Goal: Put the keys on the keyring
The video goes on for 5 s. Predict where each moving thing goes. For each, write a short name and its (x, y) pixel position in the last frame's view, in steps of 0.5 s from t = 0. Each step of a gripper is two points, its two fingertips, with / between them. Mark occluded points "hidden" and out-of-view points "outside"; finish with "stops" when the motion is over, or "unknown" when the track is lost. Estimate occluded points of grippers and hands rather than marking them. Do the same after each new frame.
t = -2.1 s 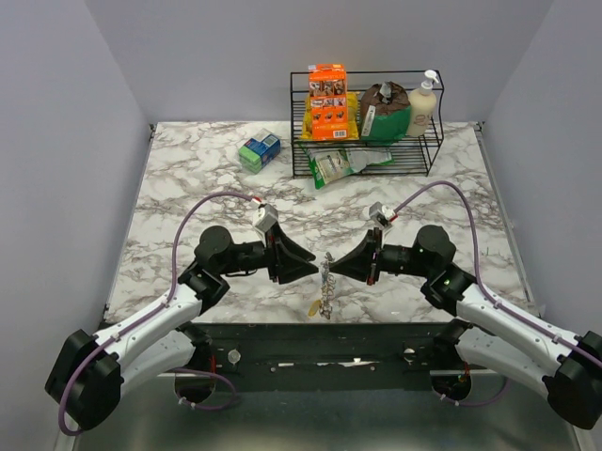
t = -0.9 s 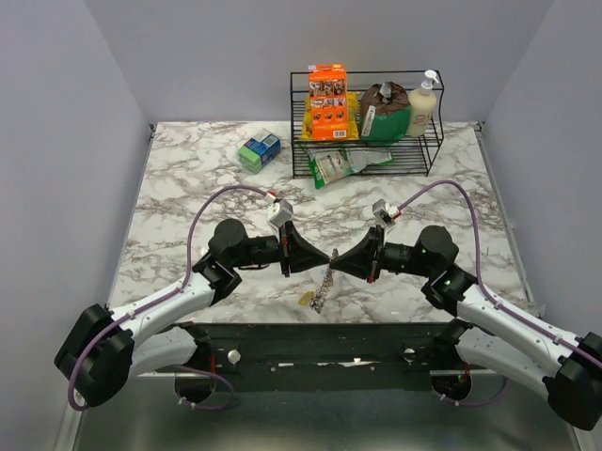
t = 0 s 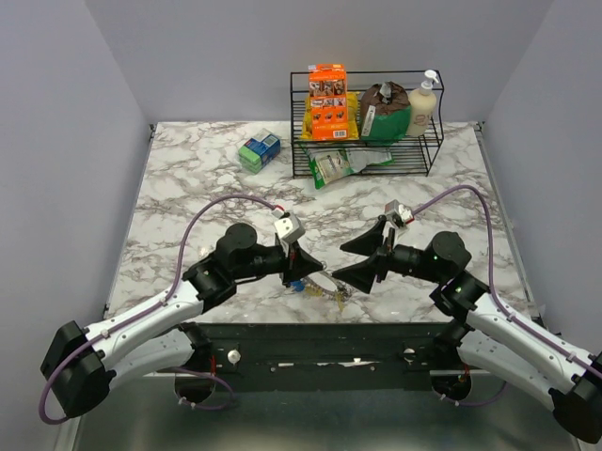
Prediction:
large metal keyring with small rings: (326, 283) (323, 293) (319, 302) (320, 303) (325, 303) (325, 304) (325, 305) (325, 306) (324, 307) stops
key with yellow tag: (339, 300) (316, 318) (300, 318) (309, 318) (334, 315) (334, 316) (334, 316) (334, 316) (333, 316) stops
key with blue tag: (299, 286) (310, 288) (318, 295) (320, 292) (323, 284) stops
robot's left gripper: (323, 266)/(323, 266) (325, 278)/(325, 278) (322, 290)/(322, 290) (323, 293)/(323, 293) (327, 291)/(327, 291) (325, 292)/(325, 292) stops
robot's right gripper: (333, 270)/(340, 246) (333, 271)/(341, 247) (333, 272)/(341, 247) (333, 280)/(340, 255) (335, 293)/(339, 271) (335, 299)/(336, 281) (331, 302)/(332, 289) (328, 299)/(329, 286) (327, 298)/(327, 289) (326, 296)/(326, 295) (326, 295)/(326, 295)

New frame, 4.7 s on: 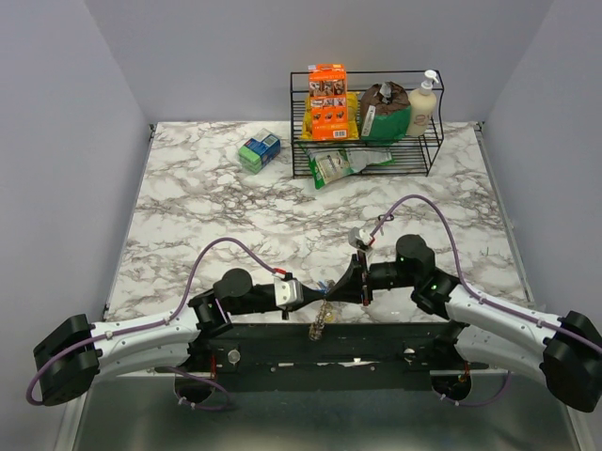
large metal keyring with small rings: (323, 309) (322, 310) (322, 311) (323, 311) (324, 311) (325, 311) (325, 311) (325, 312) (322, 305) (317, 300) (313, 297)
key with blue tag: (323, 287) (321, 288) (318, 292) (317, 293) (317, 294) (319, 293) (323, 288) (323, 288) (320, 293) (314, 290) (309, 286)
robot's left gripper: (326, 296)/(326, 296) (323, 295)/(323, 296) (320, 292)/(322, 305) (318, 286)/(321, 302) (319, 288)/(320, 303) (327, 295)/(326, 305) (328, 296)/(327, 303) (328, 298)/(328, 298) (324, 292)/(324, 292) (319, 287)/(319, 287) (314, 285)/(314, 285)
robot's right gripper: (326, 296)/(326, 296) (325, 296)/(325, 296) (326, 296)/(326, 296) (327, 298)/(327, 298) (327, 298)/(327, 298) (327, 298)/(327, 298) (327, 298)/(327, 298) (328, 298)/(328, 298) (328, 301)/(330, 281) (327, 268)/(341, 246) (330, 230)/(358, 223)

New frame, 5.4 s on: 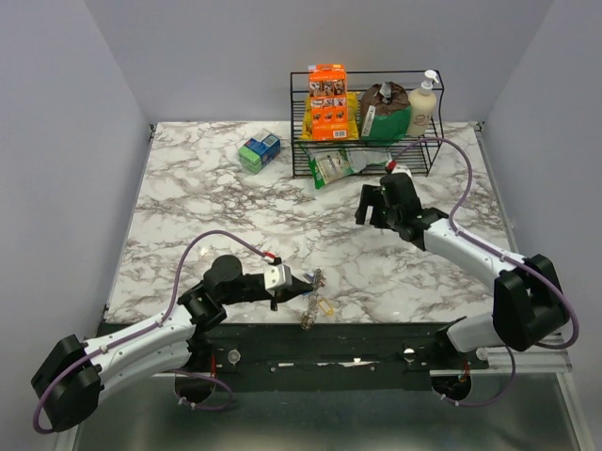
large metal keyring with small rings: (313, 299) (313, 300) (313, 301) (314, 301) (314, 302) (314, 303) (314, 301) (313, 296) (312, 290) (312, 285) (312, 281)
key with yellow tag: (325, 306) (325, 306) (325, 306) (325, 306) (325, 306) (325, 306) (325, 306) (323, 303) (322, 300) (321, 297) (322, 291)
key with black tag: (384, 221) (384, 221) (383, 221) (382, 222) (380, 223) (380, 224) (376, 228) (367, 238) (358, 248) (349, 259) (341, 271)
robot's left gripper: (314, 287)/(314, 287) (315, 290)/(315, 290) (315, 290)/(315, 290) (315, 290)/(315, 290) (316, 291)/(316, 291) (316, 291)/(316, 291) (316, 291)/(316, 291) (315, 288)/(315, 288) (314, 278)/(314, 278) (309, 269)/(309, 269) (308, 267)/(308, 267)
robot's right gripper: (358, 214)/(385, 217) (372, 209)/(391, 214) (372, 210)/(387, 214) (378, 215)/(384, 217) (378, 217)/(383, 218) (379, 219)/(379, 219) (375, 221)/(375, 221) (369, 222)/(369, 222) (359, 231)/(359, 231) (354, 252)/(354, 252) (343, 265)/(343, 265)

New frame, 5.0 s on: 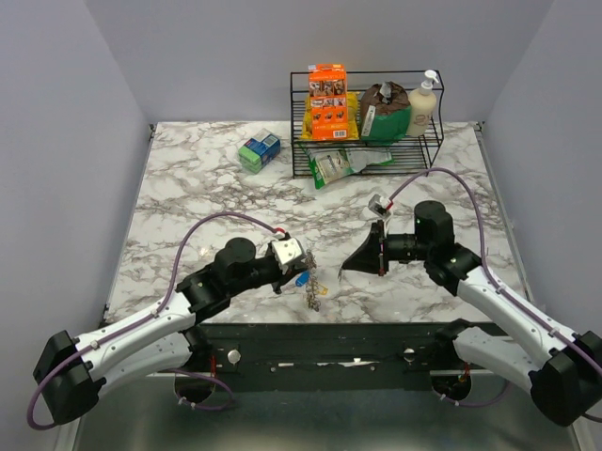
key with black tag: (340, 272) (332, 278) (327, 268) (322, 273) (318, 276) (318, 276) (317, 276) (316, 277) (315, 277) stops
robot's right gripper: (343, 265)/(343, 265) (334, 271)/(334, 271) (328, 261)/(328, 261) (322, 267)/(322, 267) (317, 270)/(317, 270) (316, 270)/(316, 270) (315, 268)/(315, 268) (315, 269)/(315, 269) (315, 270)/(315, 270) (316, 276)/(318, 265) (324, 281)/(326, 252)

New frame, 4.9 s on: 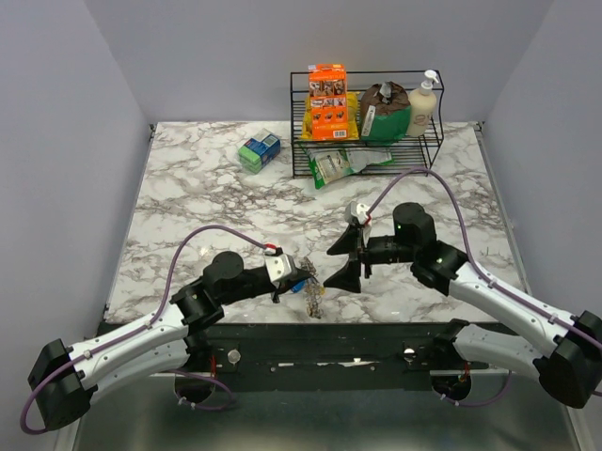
large metal keyring with small rings: (311, 288) (319, 301) (317, 297) (316, 297) (316, 297) (316, 297) (321, 292) stops
key with yellow tag: (320, 291) (321, 308) (321, 301) (323, 299) (324, 299) (325, 299) (322, 299) (325, 303) stops
key with blue tag: (298, 286) (309, 293) (313, 290) (314, 289) (315, 289) stops
robot's left gripper: (312, 274)/(312, 274) (317, 284)/(317, 284) (318, 283)/(318, 283) (318, 283)/(318, 283) (318, 283)/(318, 283) (318, 280)/(318, 283) (322, 264)/(324, 277) (320, 273)/(321, 285) (323, 274)/(323, 282) (325, 274)/(325, 279) (326, 276)/(326, 276)
robot's right gripper: (324, 282)/(327, 254) (324, 283)/(322, 263) (323, 283)/(320, 271) (322, 286)/(320, 276) (318, 283)/(318, 283) (319, 279)/(319, 279) (323, 275)/(323, 275) (325, 275)/(325, 275) stops

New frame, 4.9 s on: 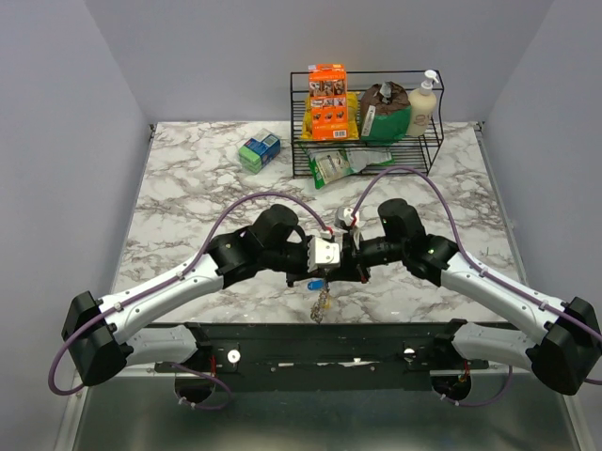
key with yellow tag: (326, 303) (326, 303) (325, 303) (323, 305) (322, 311) (323, 315) stops
robot's right gripper: (326, 278)/(326, 278) (326, 281)/(327, 272) (329, 278)/(333, 253) (330, 273)/(334, 248) (334, 274)/(333, 255) (334, 281)/(330, 264) (331, 282)/(328, 270) stops

